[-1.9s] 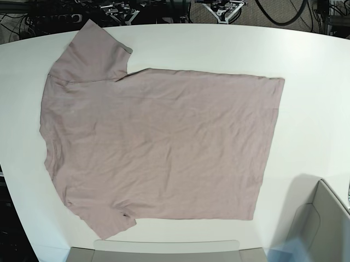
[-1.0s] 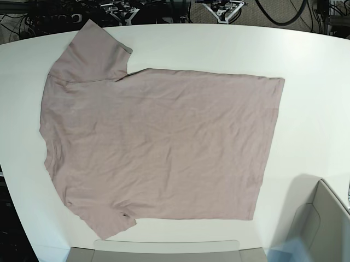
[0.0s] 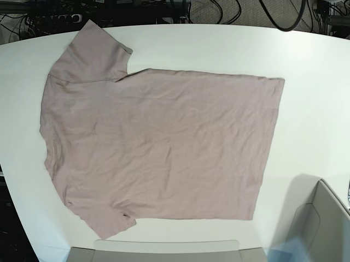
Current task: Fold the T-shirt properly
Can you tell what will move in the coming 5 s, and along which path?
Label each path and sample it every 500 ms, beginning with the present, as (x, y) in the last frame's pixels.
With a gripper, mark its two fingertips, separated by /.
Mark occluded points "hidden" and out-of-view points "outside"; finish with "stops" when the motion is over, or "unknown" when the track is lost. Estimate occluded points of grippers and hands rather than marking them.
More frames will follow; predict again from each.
robot's left gripper: outside outside (273, 8)/(269, 8) (274, 20)/(266, 20) (273, 23)/(266, 23) (273, 23)/(266, 23) (273, 23)/(266, 23) (272, 23)/(265, 23) (271, 26)/(264, 26) stops
robot's right gripper: outside outside (90, 13)/(90, 13) (73, 42)/(66, 43) (53, 47)/(45, 46) (63, 54)/(54, 52) (50, 40)/(40, 37) (47, 38)/(37, 36) (70, 44)/(59, 44) (67, 42)/(57, 41) (75, 49)/(64, 48)

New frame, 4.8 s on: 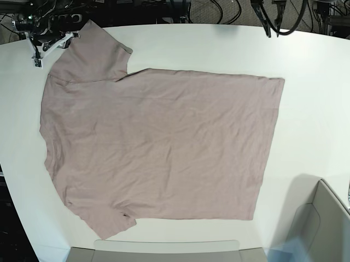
robot's left gripper: (272, 26)/(265, 26) (272, 26)/(265, 26) (271, 26)/(264, 26) (271, 26)/(264, 26) (266, 30)/(259, 30) (254, 57)/(247, 57) (271, 62)/(264, 63) (278, 58)/(272, 59) (282, 63)/(276, 65) (272, 74)/(267, 75) (264, 75)/(264, 75)
robot's right gripper: (68, 46)/(58, 44) (73, 39)/(62, 39) (74, 49)/(63, 48) (77, 54)/(66, 54) (94, 58)/(83, 59) (75, 49)/(64, 50) (67, 65)/(57, 64) (67, 64)/(57, 64) (67, 65)/(57, 64) (67, 65)/(57, 64) (64, 65)/(63, 65)

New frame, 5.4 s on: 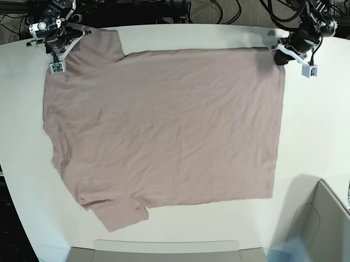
dusty pink T-shirt: (160, 126) (157, 114) (157, 127) (158, 134) (158, 138) (158, 141) stops
robot's left gripper: (276, 60)/(276, 60) (287, 63)/(286, 63) (288, 76)/(287, 76) (289, 94)/(289, 94) (288, 96)/(287, 96) (289, 104)/(288, 104) (284, 116)/(283, 116) (285, 121)/(281, 121) (297, 124)/(290, 124) (299, 117)/(292, 116) (297, 114)/(289, 113)
robot's right gripper: (65, 46)/(65, 47) (46, 50)/(45, 50) (30, 77)/(29, 77) (36, 95)/(35, 95) (47, 115)/(46, 115) (55, 127)/(54, 127) (59, 141)/(59, 141) (66, 141)/(66, 141) (48, 151)/(39, 152) (57, 132)/(49, 135) (94, 122)/(87, 124)

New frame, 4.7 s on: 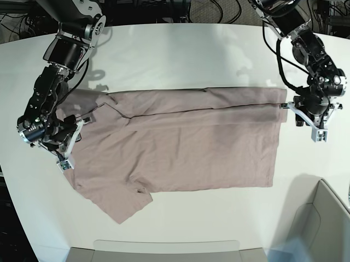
dusty pink T-shirt: (158, 142) (158, 142) (158, 142) (163, 137) (168, 122) (172, 112) (173, 110) stops
robot's left gripper: (302, 121)/(294, 120) (291, 113)/(285, 111) (260, 109)/(260, 109) (267, 82)/(266, 82) (273, 64)/(273, 64) (283, 64)/(283, 64) (291, 97)/(290, 97) (288, 98)/(288, 98) (289, 101)/(288, 101) (275, 109)/(275, 109) (275, 108)/(275, 108)
robot's right gripper: (78, 138)/(70, 141) (89, 106)/(82, 108) (75, 105)/(68, 106) (73, 96)/(66, 98) (68, 71)/(61, 73) (61, 87)/(52, 91) (75, 148)/(66, 153) (102, 170)/(95, 173) (103, 199)/(95, 201) (100, 167)/(93, 168) (101, 146)/(93, 149)

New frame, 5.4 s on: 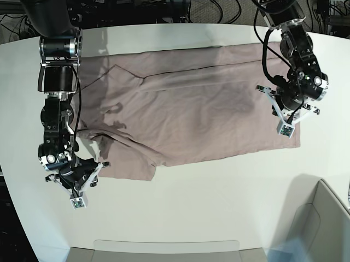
dusty pink T-shirt: (175, 108) (175, 108) (175, 108) (175, 108) (175, 108) (175, 108) (175, 108) (174, 106) (173, 104) (173, 101) (175, 94)
robot's left gripper: (275, 108)/(275, 108) (274, 106)/(274, 106) (276, 114)/(274, 113) (293, 139)/(284, 139) (291, 142)/(284, 143) (294, 136)/(287, 137) (278, 138)/(271, 139) (274, 139)/(274, 139) (281, 138)/(280, 138) (289, 127)/(288, 127) (293, 120)/(292, 119)
robot's right gripper: (93, 181)/(84, 182) (95, 161)/(87, 162) (98, 157)/(90, 157) (99, 157)/(92, 157) (101, 157)/(93, 158) (101, 157)/(94, 158) (113, 159)/(107, 159) (109, 165)/(108, 165) (106, 190)/(105, 190) (97, 182)/(96, 182) (76, 162)/(76, 162)

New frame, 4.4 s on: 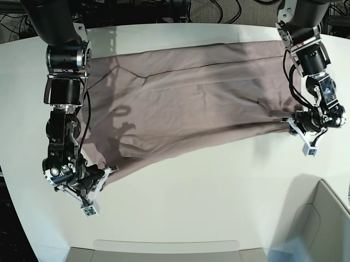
dusty pink T-shirt: (173, 103) (175, 96) (175, 89) (173, 83) (172, 81) (172, 79) stops
robot's left gripper: (287, 128)/(287, 128) (293, 122)/(292, 122) (295, 105)/(294, 105) (293, 93)/(292, 93) (293, 84)/(292, 84) (291, 72)/(290, 72) (303, 70)/(296, 68) (312, 70)/(302, 68) (312, 62)/(302, 61) (324, 70)/(314, 69) (306, 66)/(295, 65)
robot's right gripper: (99, 186)/(98, 186) (76, 165)/(76, 165) (77, 143)/(76, 144) (72, 126)/(72, 126) (61, 103)/(61, 103) (65, 86)/(65, 87) (66, 83)/(66, 83) (66, 83)/(66, 83) (72, 83)/(72, 83) stops

